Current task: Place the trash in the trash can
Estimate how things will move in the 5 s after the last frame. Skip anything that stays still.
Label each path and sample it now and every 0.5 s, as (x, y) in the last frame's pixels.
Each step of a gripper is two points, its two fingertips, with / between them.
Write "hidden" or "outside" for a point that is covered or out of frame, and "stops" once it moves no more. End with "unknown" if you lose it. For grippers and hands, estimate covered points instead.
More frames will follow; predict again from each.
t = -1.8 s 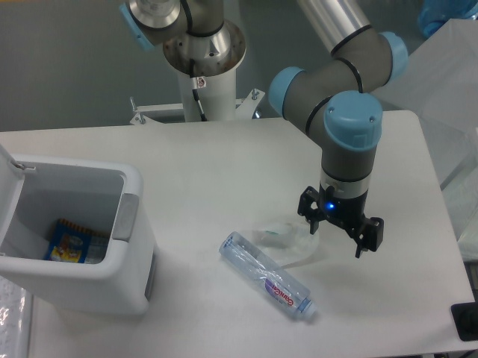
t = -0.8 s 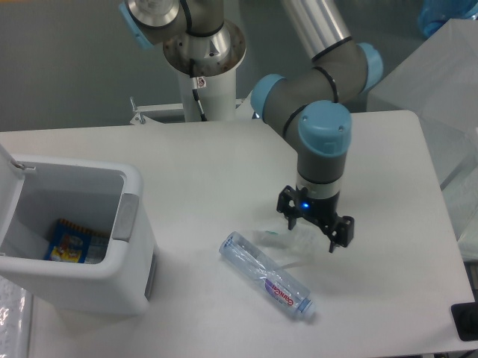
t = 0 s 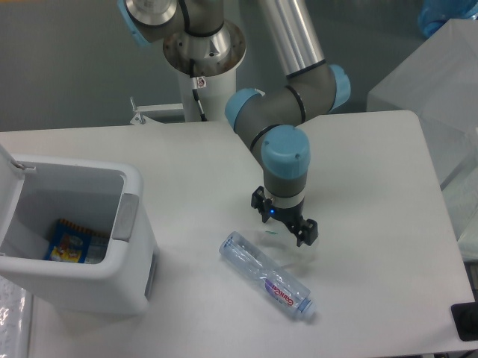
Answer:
white plastic wrapper: (287, 243) (294, 241) (301, 239) (303, 248) (291, 269) (214, 245) (136, 222) (68, 206) (75, 239) (80, 245) (81, 245)
gripper: (300, 242)/(268, 220) (290, 244)/(266, 226) (287, 230)/(286, 229) (295, 235)/(295, 235) (271, 263)/(271, 263) (213, 253)/(213, 253) (114, 216)/(113, 215) (51, 200)/(41, 194) (67, 205)/(21, 171) (159, 229)/(106, 202) (282, 274)/(227, 258)

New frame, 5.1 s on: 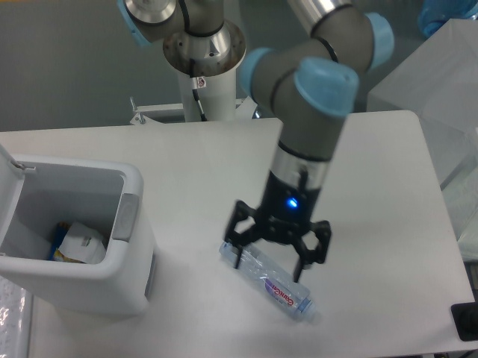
clear plastic bottle: (267, 275) (267, 275) (267, 275) (267, 275) (267, 275) (267, 275) (268, 272) (273, 272) (271, 286) (257, 303) (188, 295)
gripper: (296, 279)/(242, 266) (323, 284)/(277, 287) (322, 287)/(282, 303) (316, 286)/(280, 307) (323, 293)/(290, 318) (314, 286)/(282, 310) (303, 292)/(285, 305) (304, 296)/(288, 307) (311, 326)/(291, 336) (290, 341)/(264, 347) (213, 336)/(181, 333)

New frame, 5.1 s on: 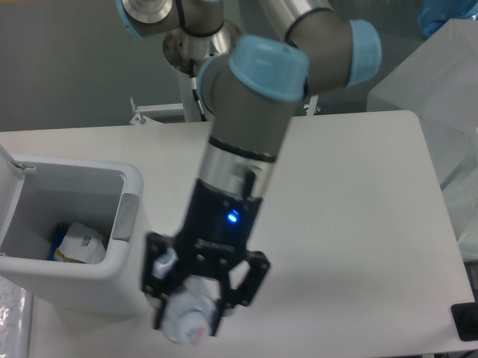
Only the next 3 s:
clear plastic bottle: (180, 295) (101, 261) (39, 251) (44, 242) (54, 220) stops
gripper: (203, 332)/(170, 329) (116, 297)/(78, 285) (35, 287)/outside (58, 276)/(3, 249) (75, 273)/(10, 240) (231, 283)/(169, 258) (322, 285)/(267, 267)

